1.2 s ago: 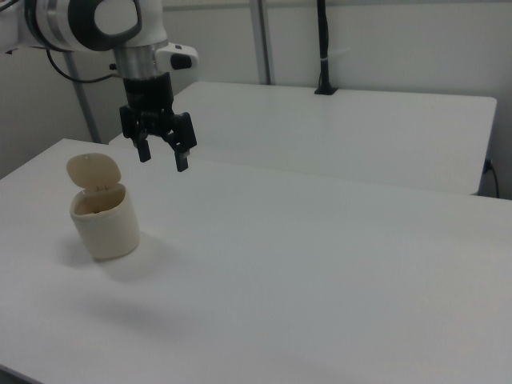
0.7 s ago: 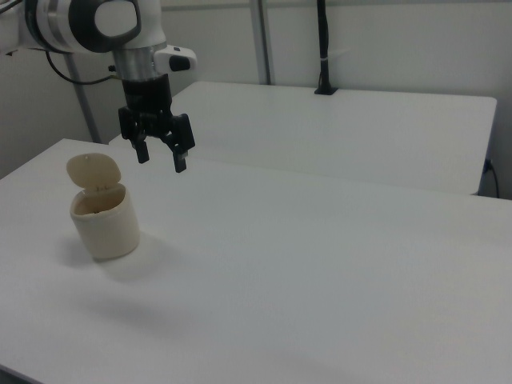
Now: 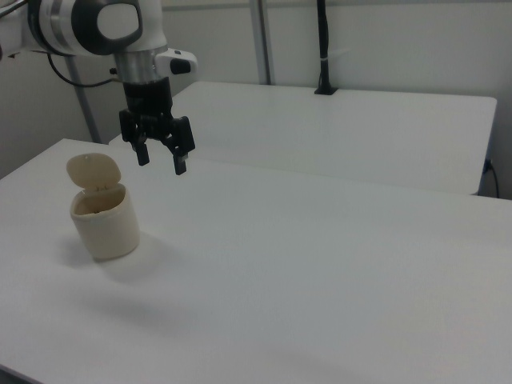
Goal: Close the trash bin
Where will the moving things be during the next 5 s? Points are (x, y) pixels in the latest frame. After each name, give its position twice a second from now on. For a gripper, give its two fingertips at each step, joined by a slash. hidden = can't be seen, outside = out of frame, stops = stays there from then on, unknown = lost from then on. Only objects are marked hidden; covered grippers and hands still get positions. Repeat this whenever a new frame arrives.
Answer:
cream trash bin lid: (94, 171) (94, 171) (94, 171) (94, 171) (94, 171) (94, 172) (94, 178) (95, 184) (96, 190) (97, 195) (98, 199)
gripper: (180, 173)/(147, 165) (177, 178)/(145, 172) (140, 166)/(136, 165) (110, 135)/(109, 135) (93, 147)/(92, 147) (83, 161)/(83, 161) (76, 173)/(76, 173) (87, 186)/(87, 186) (96, 191)/(96, 191) (101, 206)/(100, 206) (103, 202)/(103, 202)

